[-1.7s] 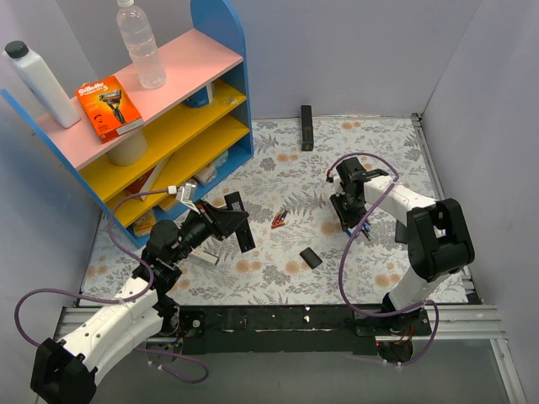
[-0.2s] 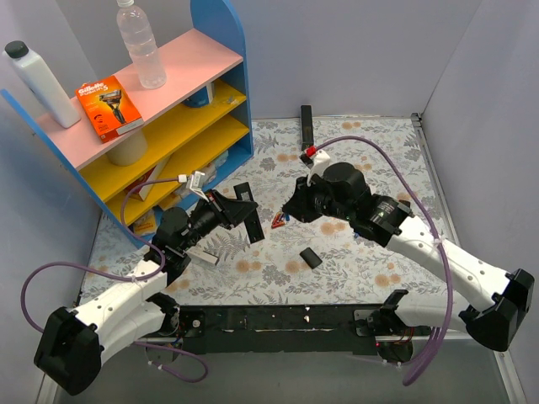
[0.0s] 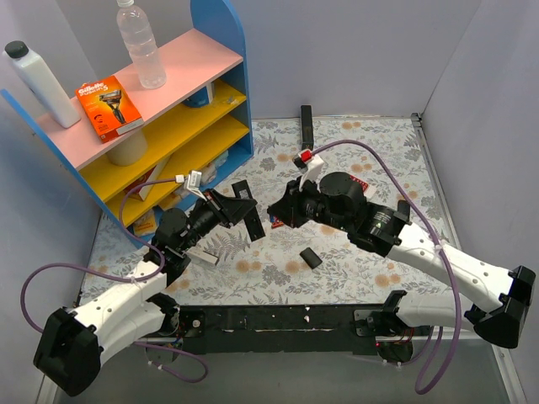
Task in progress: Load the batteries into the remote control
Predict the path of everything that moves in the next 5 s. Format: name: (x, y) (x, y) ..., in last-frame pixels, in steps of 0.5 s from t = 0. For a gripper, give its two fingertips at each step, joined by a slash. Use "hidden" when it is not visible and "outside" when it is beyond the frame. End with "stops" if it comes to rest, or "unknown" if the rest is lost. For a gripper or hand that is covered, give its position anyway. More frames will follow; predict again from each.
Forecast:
black remote control: (248, 210) (247, 208) (245, 207) (244, 209) (244, 210) (247, 212) (250, 214) (252, 216) (256, 216) stops
blue battery: (272, 219) (262, 223) (253, 228) (253, 231) hidden hidden hidden (256, 235) stops
robot's left gripper: (254, 199)/(255, 199) (253, 195)/(254, 196) (252, 195)/(253, 195) (252, 197)/(253, 197) (252, 198)/(253, 197) (252, 201)/(253, 201) (254, 204)/(255, 204) (260, 204)/(260, 204) (265, 206)/(265, 206) stops
robot's right gripper: (269, 208)/(271, 207) (253, 214)/(255, 214) (250, 218)/(251, 217) (248, 221)/(251, 219) (246, 223)/(253, 218) (247, 221)/(258, 213) (253, 221)/(261, 208) (261, 228)/(262, 219) (258, 231)/(258, 225) stops

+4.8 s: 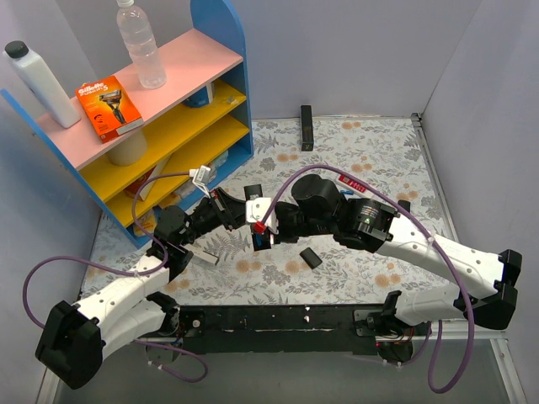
black remote control: (258, 217) (258, 217) (258, 217) (259, 217) (259, 217) (259, 217) (255, 216) (251, 222) (248, 227) stops
blue battery: (259, 237) (259, 237) (259, 237) (259, 237) (259, 237) (258, 237) (255, 236) (252, 241) (250, 244) stops
robot's left gripper: (266, 207)/(266, 207) (266, 207)/(267, 207) (267, 207)/(267, 207) (267, 206)/(267, 207) (267, 207)/(268, 207) (268, 206)/(269, 206) (265, 205)/(266, 205) (258, 209)/(259, 208) (253, 218)/(254, 217) stops
robot's right gripper: (258, 233)/(258, 225) (258, 233)/(258, 226) (258, 234)/(258, 227) (257, 232)/(257, 227) (257, 230)/(257, 229) (256, 230)/(257, 229) (255, 233)/(255, 233) (255, 238)/(257, 230) (317, 209)/(336, 200) (346, 225)/(359, 227) (353, 226)/(360, 229)

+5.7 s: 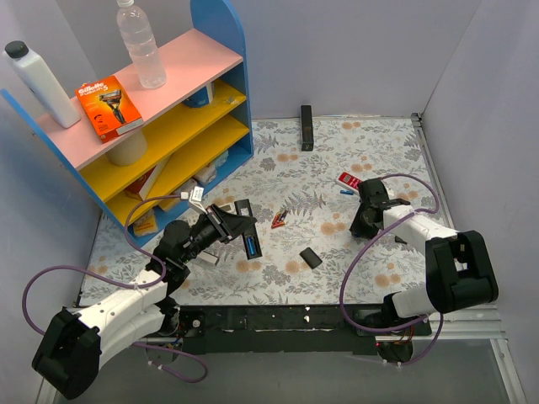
blue battery: (346, 193) (346, 193) (346, 193) (346, 193) hidden hidden hidden (342, 196) (328, 203) (303, 209) (273, 227)
robot's right gripper: (355, 232)/(360, 234) (354, 233)/(362, 236) (363, 220)/(371, 220) (356, 210)/(364, 209) (343, 193)/(352, 187) (336, 193)/(343, 187) (345, 197)/(352, 192) (346, 200)/(349, 198) (335, 208)/(335, 208) (309, 212)/(309, 212) (278, 233)/(279, 233)

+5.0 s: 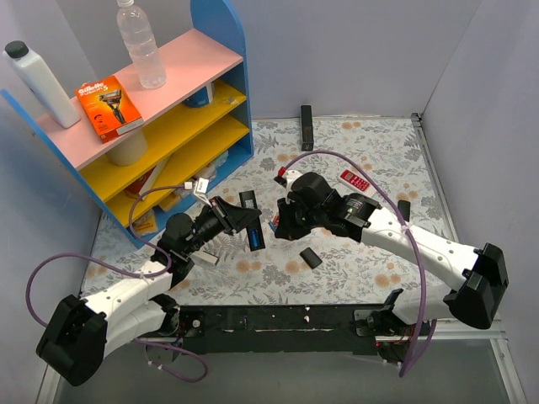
black remote control: (252, 221) (253, 216) (253, 216) (253, 217) (253, 218) (255, 222) (258, 229) (264, 228) stops
blue battery: (254, 238) (256, 234) (257, 233) (259, 233) (259, 234) (260, 237) (263, 244) stops
blue battery: (273, 227) (267, 234) (264, 233) (263, 233) (262, 233) (264, 236) (267, 243) stops
robot's left gripper: (258, 210)/(260, 210) (258, 205)/(259, 205) (259, 203)/(260, 203) (260, 206)/(261, 205) (259, 207)/(260, 206) (259, 211)/(260, 209) (262, 220)/(263, 218) (270, 219)/(271, 217) stops
robot's right gripper: (278, 233)/(278, 233) (271, 240)/(271, 240) (267, 241)/(267, 241) (267, 238)/(268, 238) (263, 240)/(272, 238) (257, 234)/(272, 230) (266, 226)/(279, 215) (284, 253)/(287, 244) (278, 256)/(279, 247) (276, 257)/(277, 249) (273, 252)/(273, 247)

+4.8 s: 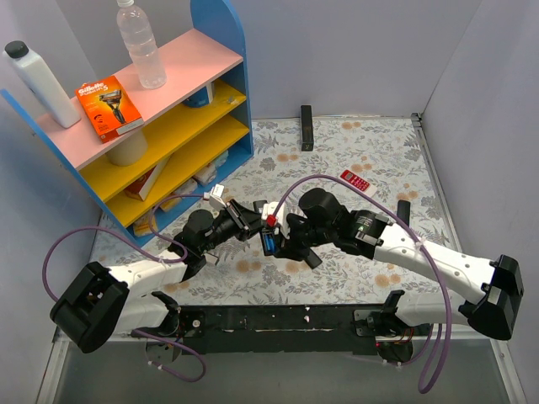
black remote control: (264, 228) (265, 228) (266, 227) (266, 226) (266, 226) (265, 224) (262, 226) (261, 226) (257, 228) (252, 230) (250, 232)
blue battery: (266, 242) (267, 242) (267, 241) (268, 241) (267, 241) (266, 240) (263, 241) (261, 242) (259, 244) (256, 246) (254, 248)
blue battery: (270, 242) (271, 241) (271, 241) (271, 241) (271, 241) (270, 239) (267, 241) (265, 241) (262, 243) (259, 245) (258, 247)
robot's left gripper: (272, 219)/(273, 217) (272, 219)/(273, 217) (272, 218)/(273, 216) (273, 217)/(274, 215) (273, 218)/(274, 216) (272, 215)/(273, 213) (269, 217)/(270, 215) (266, 218)/(268, 217) (269, 216)/(270, 214) (258, 221)/(259, 219) (252, 223)/(254, 221)
robot's right gripper: (274, 255)/(275, 249) (273, 249)/(274, 245) (272, 248)/(273, 240) (272, 249)/(273, 242) (273, 249)/(273, 243) (272, 244)/(272, 240) (269, 246)/(270, 243) (268, 246)/(269, 244) (270, 228)/(273, 225) (291, 242)/(310, 229) (304, 264)/(321, 252)

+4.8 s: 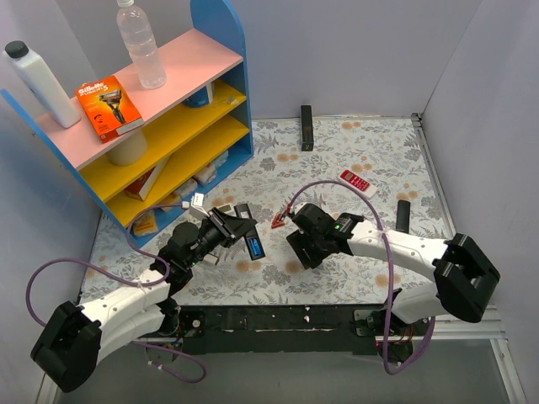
black remote control: (250, 231) (250, 233) (250, 233) (251, 227) (252, 221) stops
black battery cover: (311, 258) (311, 258) (308, 256) (291, 247) (274, 239) (262, 233) hidden hidden hidden hidden hidden
robot's left gripper: (254, 222)/(255, 220) (252, 223)/(254, 221) (253, 221)/(254, 219) (253, 212)/(254, 210) (258, 207)/(259, 205) stops
robot's right gripper: (304, 262)/(322, 250) (306, 264)/(316, 257) (304, 255)/(313, 249) (273, 232)/(283, 227) (263, 238)/(273, 234) stops

